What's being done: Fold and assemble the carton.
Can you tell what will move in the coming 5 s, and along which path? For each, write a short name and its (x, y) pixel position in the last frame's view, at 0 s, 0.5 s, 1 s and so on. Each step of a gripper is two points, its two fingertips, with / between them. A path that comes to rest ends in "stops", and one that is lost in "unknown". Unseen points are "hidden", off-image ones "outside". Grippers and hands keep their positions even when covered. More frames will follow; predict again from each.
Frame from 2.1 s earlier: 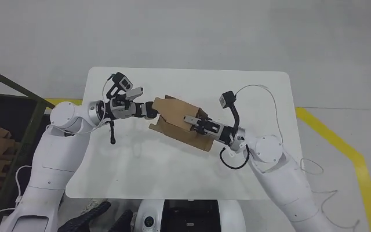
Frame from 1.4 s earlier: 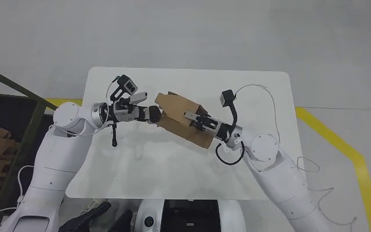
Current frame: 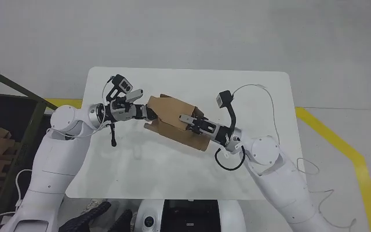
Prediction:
brown cardboard carton: (177, 121) (176, 122) (185, 114) (185, 114) (183, 114) (185, 114) (192, 116) (193, 121) (190, 125) (187, 129) (191, 123)
robot's left gripper: (158, 112)/(141, 91) (158, 110)/(141, 90) (163, 118)/(146, 97) (168, 120)/(152, 98) (168, 117)/(153, 95) (166, 114)/(151, 93) (159, 112)/(142, 91) (159, 117)/(143, 95) (170, 123)/(153, 99) (174, 124)/(158, 101) (169, 120)/(153, 97)
robot's right gripper: (180, 116)/(180, 116) (177, 117)/(177, 117) (186, 108)/(186, 108) (185, 108)/(185, 108) (183, 112)/(183, 112) (180, 114)/(180, 114) (193, 110)/(193, 110) (197, 119)/(197, 119) (189, 125)/(189, 125) (186, 128)/(186, 128) (192, 120)/(192, 120)

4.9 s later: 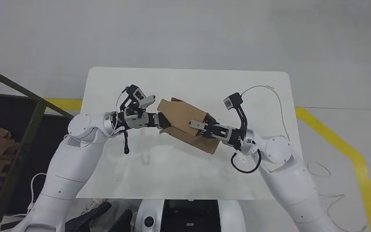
brown cardboard carton: (189, 125) (199, 114) (197, 118) (197, 118) (192, 125) (188, 131) (184, 134) (184, 134) (190, 130) (187, 133) (184, 137)
robot's left gripper: (170, 120)/(153, 97) (169, 124)/(153, 101) (164, 118)/(146, 96) (161, 118)/(146, 99) (167, 124)/(155, 104) (171, 123)/(158, 102) (169, 123)/(155, 101) (168, 122)/(154, 100) (170, 126)/(154, 104) stops
robot's right gripper: (189, 123)/(189, 123) (201, 110)/(201, 110) (198, 115)/(198, 115) (198, 115)/(198, 115) (196, 117)/(196, 118) (186, 129)/(186, 129) (183, 132)/(183, 132) (182, 133)/(182, 133) (190, 127)/(190, 127) (187, 131)/(187, 131) (181, 135)/(181, 135)

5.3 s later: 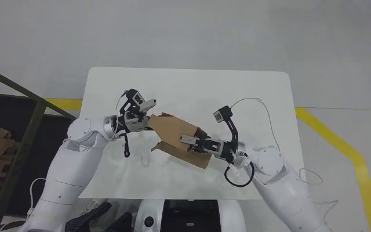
brown cardboard carton: (181, 140) (187, 143) (188, 143) (189, 142) (190, 140) (185, 138) (185, 136) (188, 128) (190, 130) (188, 131) (186, 133)
robot's left gripper: (169, 123)/(154, 101) (167, 122)/(152, 100) (169, 124)/(158, 105) (170, 123)/(168, 116) (169, 121)/(169, 121) (169, 120)/(169, 120) (169, 119)/(169, 119) (169, 121)/(166, 113) (159, 123)/(148, 103) (172, 126)/(159, 105) (174, 129)/(162, 107)
robot's right gripper: (180, 138)/(180, 138) (187, 139)/(187, 139) (187, 139)/(187, 139) (188, 138)/(188, 138) (188, 136)/(188, 136) (196, 130)/(193, 136) (193, 130)/(190, 133) (191, 132)/(191, 132) (195, 133)/(195, 133) (190, 141)/(190, 141) (189, 137)/(189, 137)

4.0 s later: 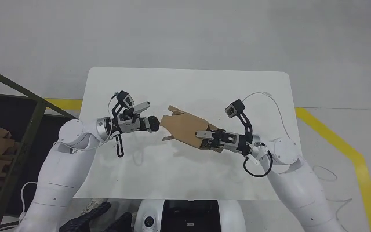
brown cardboard carton: (190, 130) (188, 131) (186, 133) (184, 135) (183, 135) (183, 134) (187, 131) (191, 128) (187, 129) (183, 132) (181, 140)
robot's left gripper: (159, 123)/(148, 103) (172, 126)/(159, 105) (174, 129)/(162, 107) (172, 127)/(160, 106) (172, 122)/(158, 100) (174, 125)/(161, 104) (175, 127)/(161, 105) (167, 122)/(152, 100) (171, 125)/(156, 102) (173, 125)/(158, 103) (168, 121)/(152, 99)
robot's right gripper: (195, 133)/(195, 133) (190, 141)/(190, 141) (189, 137)/(189, 137) (189, 137)/(189, 138) (186, 140)/(186, 140) (188, 135)/(188, 135) (189, 134)/(189, 134) (196, 128)/(196, 128) (194, 126)/(194, 126) (186, 134)/(186, 134) (186, 138)/(186, 138)

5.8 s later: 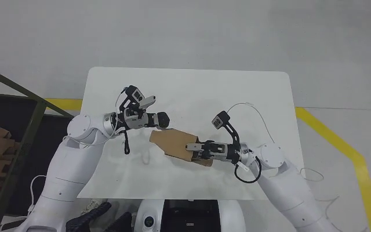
brown cardboard carton: (180, 146) (180, 142) (182, 140) (186, 139) (187, 140) (187, 141) (188, 142) (188, 142) (188, 142) (189, 143) (193, 152)
robot's left gripper: (169, 120)/(154, 97) (172, 123)/(157, 100) (172, 122)/(157, 99) (160, 114)/(142, 92) (166, 115)/(149, 95) (171, 119)/(158, 98) (176, 125)/(163, 103) (177, 130)/(164, 108) (178, 129)/(164, 107) (178, 128)/(163, 106) (168, 124)/(151, 102)
robot's right gripper: (186, 147)/(185, 147) (185, 141)/(185, 142) (187, 141)/(187, 141) (190, 140)/(190, 140) (191, 139)/(191, 139) (190, 141)/(190, 141) (187, 142)/(187, 142) (187, 142)/(187, 142) (186, 142)/(186, 143) (186, 143)/(186, 143) (196, 153)/(196, 153)

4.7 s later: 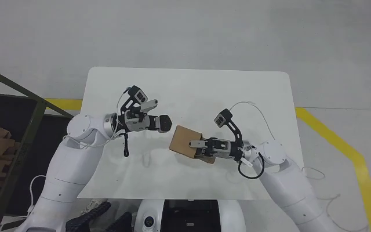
brown cardboard carton: (190, 144) (195, 158) (197, 155) (197, 150) (198, 146) (199, 142) (201, 139) (199, 136) (197, 135) stops
robot's left gripper: (172, 123)/(156, 102) (168, 126)/(152, 105) (167, 122)/(158, 108) (166, 116)/(158, 112) (169, 110)/(167, 134) (177, 111)/(178, 144) (176, 109)/(179, 145) (183, 119)/(186, 158) (181, 118)/(183, 156) (184, 122)/(184, 160) (185, 123)/(186, 160)
robot's right gripper: (189, 144)/(189, 144) (198, 159)/(198, 160) (198, 156)/(198, 157) (201, 152)/(201, 152) (202, 145)/(202, 145) (202, 139)/(202, 139) (203, 136)/(203, 136) (201, 131)/(201, 131) (198, 136)/(198, 136) (196, 136)/(196, 136) (194, 135)/(194, 136)

